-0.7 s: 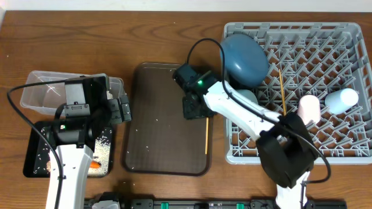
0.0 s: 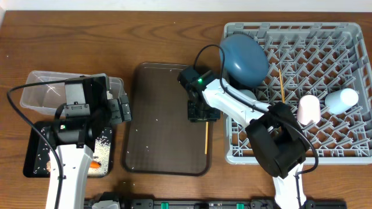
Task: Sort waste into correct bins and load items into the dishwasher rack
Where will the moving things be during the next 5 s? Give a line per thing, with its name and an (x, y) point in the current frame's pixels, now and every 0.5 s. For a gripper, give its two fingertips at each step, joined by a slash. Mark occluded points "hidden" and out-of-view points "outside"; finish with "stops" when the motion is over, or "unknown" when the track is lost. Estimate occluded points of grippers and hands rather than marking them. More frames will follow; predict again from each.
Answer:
wooden chopstick: (208, 119) (208, 119) (208, 119) (207, 119) (204, 119) (203, 120) (201, 119) (200, 116) (235, 101) (269, 87) (295, 77)
robot's right gripper: (197, 120)/(207, 120) (194, 120)/(201, 120) (201, 117)/(213, 117) (200, 116)/(212, 116) (197, 118)/(208, 118) (195, 113)/(207, 113) (194, 121)/(205, 121) (194, 119)/(194, 119) (197, 101)/(197, 101) (291, 66)/(291, 66) (293, 75)/(293, 75)

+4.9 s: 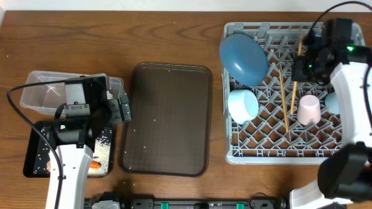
wooden chopstick: (296, 75) (289, 84) (282, 94) stops
robot's left gripper: (99, 106)/(129, 103) (99, 106)/(129, 103) (99, 106)/(129, 103) (99, 106)/(129, 103) (99, 106)/(129, 103) (99, 106)/(129, 103) (99, 106)/(129, 103) (99, 106)/(129, 103) (77, 108)/(113, 105) (82, 128)/(117, 124) (92, 122)/(124, 119)
robot's right gripper: (295, 74)/(295, 74) (279, 74)/(296, 74) (262, 77)/(295, 68) (277, 92)/(315, 82) (266, 117)/(301, 109) (261, 121)/(294, 112) (259, 124)/(290, 116) stops

